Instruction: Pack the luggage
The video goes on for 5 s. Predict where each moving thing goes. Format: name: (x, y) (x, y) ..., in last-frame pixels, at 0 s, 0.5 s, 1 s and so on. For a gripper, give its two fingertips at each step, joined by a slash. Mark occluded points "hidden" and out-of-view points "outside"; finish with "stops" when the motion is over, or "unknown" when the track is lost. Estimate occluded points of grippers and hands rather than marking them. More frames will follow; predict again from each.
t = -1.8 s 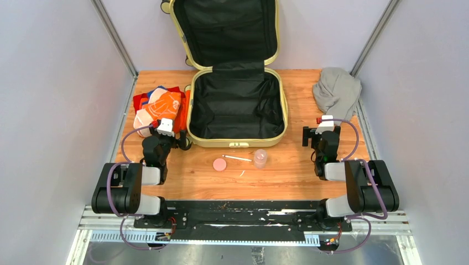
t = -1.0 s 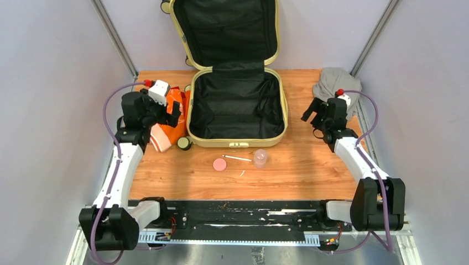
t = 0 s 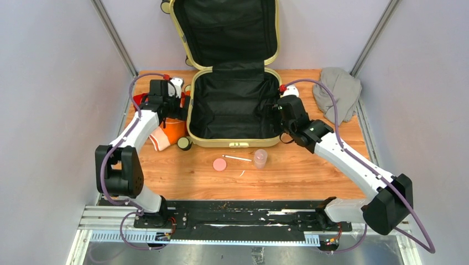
orange and white patterned cloth: (166, 126) (166, 127) (166, 127) (167, 121) (173, 124) (181, 126) (182, 125) (186, 117) (224, 106) (241, 102) (247, 102)
robot's left gripper: (169, 111)/(187, 115) (167, 113)/(183, 116) (175, 118)/(177, 118) (166, 113)/(166, 113) (179, 122)/(179, 122) (187, 120)/(187, 120) (189, 118)/(189, 118) (169, 105)/(185, 105) (160, 106)/(179, 108) (160, 110)/(178, 112) (159, 110)/(177, 111)
robot's right gripper: (265, 122)/(285, 121) (259, 122)/(278, 119) (249, 123)/(267, 120) (214, 120)/(232, 116) (180, 143)/(197, 134) (177, 136)/(195, 129) (181, 134)/(193, 131) (192, 124)/(192, 124) (233, 100)/(234, 99) (259, 106)/(260, 105) (268, 111)/(272, 111)

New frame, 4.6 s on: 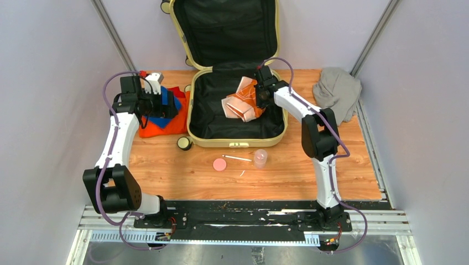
orange and white patterned cloth: (244, 101) (248, 103) (253, 105) stops
blue cloth: (163, 108) (163, 109) (163, 110) (165, 110) (166, 111) (168, 112) (180, 116) (184, 119) (186, 120) (186, 121) (208, 96)
robot's left gripper: (159, 110)/(178, 112) (158, 108)/(176, 110) (159, 103)/(177, 105) (159, 108)/(176, 114) (165, 111)/(171, 114) (168, 113)/(169, 113) (180, 119)/(181, 119) (189, 121)/(189, 122) (189, 123)/(189, 123) (188, 124)/(189, 124) (172, 114)/(189, 122)
robot's right gripper: (261, 106)/(262, 106) (267, 112)/(277, 113) (258, 93)/(270, 94) (255, 109)/(266, 110) (258, 112)/(269, 113) (246, 105)/(260, 107) (214, 112)/(230, 115) (196, 117)/(211, 123) (186, 114)/(200, 118) (185, 115)/(190, 117) (212, 96)/(212, 97)

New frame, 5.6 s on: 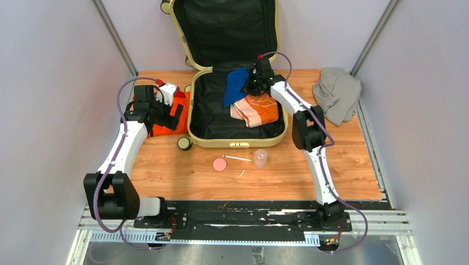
blue cloth: (236, 87) (237, 86) (185, 96) (212, 103) (219, 103) stops
robot's left gripper: (159, 114)/(178, 122) (156, 114)/(176, 120) (147, 112)/(167, 114) (148, 113)/(168, 116) (150, 117)/(170, 120) (152, 119)/(171, 122) (157, 118)/(176, 123) (170, 119)/(187, 124) (178, 121)/(181, 122) (170, 119)/(170, 119) (171, 121)/(171, 121)
robot's right gripper: (243, 92)/(244, 92) (241, 85)/(241, 85) (198, 88)/(198, 88) (229, 102)/(229, 103) (235, 101)/(235, 101) (234, 91)/(245, 92) (215, 95)/(219, 96) (218, 103)/(232, 106) (218, 106)/(233, 107) (203, 111)/(219, 113) (170, 131)/(187, 134)

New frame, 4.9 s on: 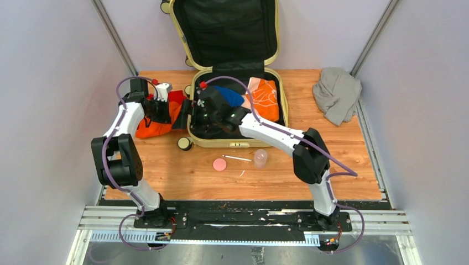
plain orange garment: (160, 119) (160, 120) (159, 121) (158, 121) (158, 122) (159, 122) (166, 125) (189, 112) (206, 100) (217, 96) (229, 100)
robot's left gripper: (171, 121)/(171, 121) (166, 120)/(166, 120) (166, 121)/(166, 121) (165, 119)/(165, 119) (159, 119)/(171, 122) (141, 115)/(159, 118) (136, 119)/(154, 120) (138, 122)/(155, 124) (141, 124)/(157, 125) (143, 124)/(158, 125) (144, 127)/(159, 128)
robot's right gripper: (173, 128)/(190, 131) (164, 142)/(182, 146) (160, 130)/(177, 136) (161, 124)/(177, 130) (169, 124)/(173, 125) (168, 115)/(168, 115) (177, 116)/(177, 116) (200, 87)/(200, 87) (230, 85)/(230, 85) (242, 78)/(242, 78) (252, 93)/(264, 97)

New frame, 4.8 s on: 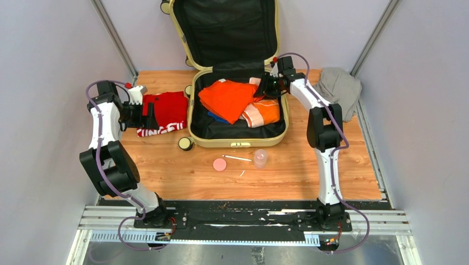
red shirt with white lettering: (161, 113) (161, 113) (161, 113) (161, 113) (161, 113) (161, 113) (161, 113) (161, 113) (161, 113) (161, 113) (157, 127)
robot's left gripper: (144, 127)/(159, 128) (145, 127)/(160, 127) (154, 120)/(170, 123) (168, 105)/(183, 110) (166, 105)/(182, 109) (158, 108)/(175, 111) (156, 110)/(173, 114) (156, 117)/(173, 121) (168, 115)/(184, 120) (173, 121)/(182, 124) (158, 139)/(158, 139)
robot's right gripper: (255, 96)/(261, 98) (253, 77)/(268, 81) (246, 94)/(249, 95) (240, 105)/(248, 105) (231, 80)/(244, 82) (234, 100)/(235, 100) (243, 90)/(243, 90) (241, 94)/(258, 95) (249, 89)/(269, 91) (239, 104)/(259, 104) (222, 110)/(241, 111)

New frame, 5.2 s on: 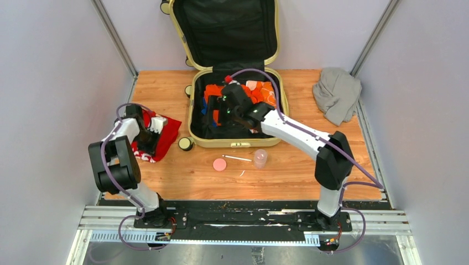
red shirt with white lettering: (155, 137) (155, 142) (154, 143) (153, 143) (156, 143) (163, 143) (167, 143) (171, 143) (185, 121) (209, 105) (229, 98)
robot's left gripper: (155, 155)/(155, 155) (147, 145)/(164, 153) (153, 143)/(169, 151) (158, 148)/(163, 151) (163, 152)/(163, 152) (172, 140)/(172, 140) (176, 140)/(176, 140) (177, 142)/(180, 142) (159, 129)/(175, 133) stops
robot's right gripper: (204, 120)/(223, 120) (200, 131)/(220, 131) (208, 129)/(228, 129) (209, 128)/(228, 129) (200, 128)/(217, 134) (180, 128)/(196, 137) (170, 123)/(184, 134) (174, 127)/(178, 131) (184, 114)/(184, 114) (230, 88)/(230, 88) (246, 89)/(246, 89)

